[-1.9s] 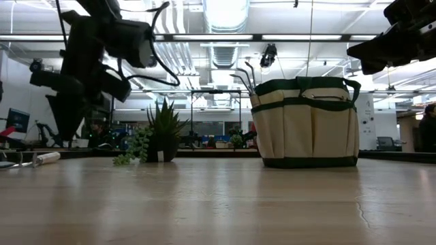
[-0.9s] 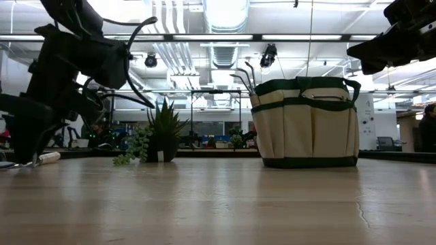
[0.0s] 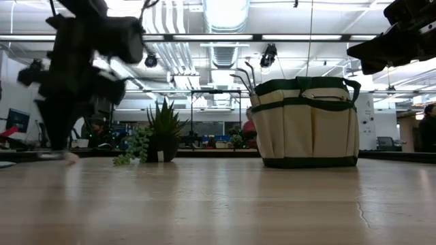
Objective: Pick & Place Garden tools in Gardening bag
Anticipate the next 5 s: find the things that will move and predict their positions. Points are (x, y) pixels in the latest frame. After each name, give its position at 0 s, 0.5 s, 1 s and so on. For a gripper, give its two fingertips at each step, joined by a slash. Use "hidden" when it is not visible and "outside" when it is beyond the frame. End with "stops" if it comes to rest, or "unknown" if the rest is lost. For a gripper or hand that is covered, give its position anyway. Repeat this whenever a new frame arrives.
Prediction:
wooden-handled hand rake: (59, 157) (123, 122) (179, 92) (234, 61) (264, 51) (255, 73) (246, 94) (240, 108) stops
beige and green gardening bag: (306, 123) (306, 123) (306, 123) (306, 123) (304, 123) (301, 124) (293, 124) (287, 124) stops
three-pronged metal cultivator: (253, 99) (253, 99) (252, 99) (252, 99) (250, 101) (244, 105) (239, 108) (234, 109) stops
robot's left gripper: (61, 147)/(61, 147) (125, 79)/(125, 78) outside outside outside (254, 19)/(254, 19) (245, 49)/(245, 47) (236, 74)/(237, 73) (232, 82)/(239, 70) (221, 54)/(231, 38) (174, 26)/(173, 5)

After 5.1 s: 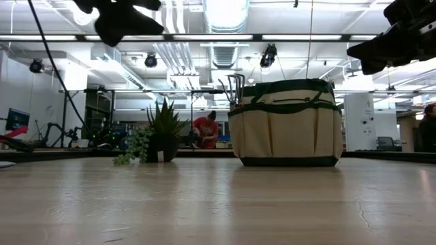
dark pruning shears: (3, 165) (3, 165) (3, 165) (3, 165) (3, 165) (3, 165) (17, 164) (44, 142) (71, 121) (101, 96) (134, 66)
robot's left gripper: (166, 23)/outside (126, 33)/(115, 0) outside outside outside outside outside outside (32, 126)/(27, 127) (69, 102)/(65, 102) (108, 76)/(106, 76)

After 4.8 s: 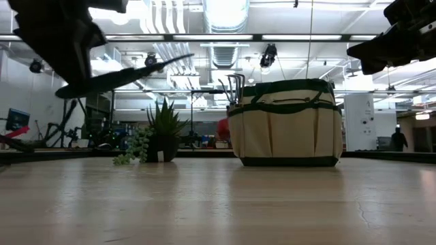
dark pruning shears: (120, 77) (154, 50) (191, 18) (222, 33) (246, 67) (258, 74) (258, 84) (254, 95) (260, 96) (269, 97) (268, 97)
three-pronged metal cultivator: (234, 109) (234, 109) (234, 109) (234, 109) (234, 109) (234, 109) (235, 112) (235, 113) (237, 114) (244, 115) (243, 115)
robot's left gripper: (91, 87)/(88, 86) (130, 65)/(128, 65) (172, 34)/(169, 38) (201, 25)/(198, 29) (217, 46)/(214, 50) (230, 56)/(226, 60) (229, 67)/(226, 70) (227, 78)/(224, 81) (235, 81)/(231, 84) (249, 74)/(244, 80) (248, 73)/(243, 79)

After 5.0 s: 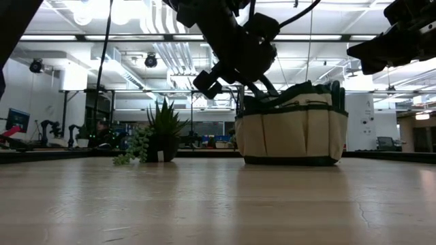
dark pruning shears: (268, 97) (268, 97) (268, 97) (268, 97) (268, 97) (268, 97) (269, 97) (270, 97) (267, 102) (265, 104) (264, 106)
robot's left gripper: (248, 73)/(243, 79) (256, 64)/(248, 74) (255, 49)/(246, 66) (219, 32)/(226, 43) (233, 66)/(244, 61) (234, 73)/(245, 66) (242, 81)/(252, 72) (250, 75)/(253, 71) (255, 68)/(257, 66) (255, 69)/(257, 68) (253, 73)/(258, 69)

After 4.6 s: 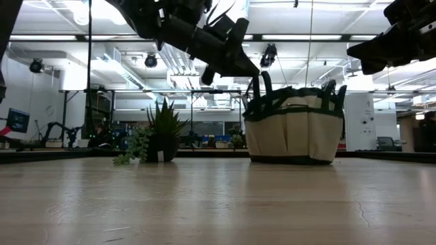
robot's left gripper: (255, 70)/(257, 68) (253, 70)/(259, 65) (231, 45)/(235, 40) (189, 19)/(189, 19) (143, 37)/(143, 37) (127, 47)/(127, 47) (123, 73)/(122, 72) (121, 78)/(120, 78) stops

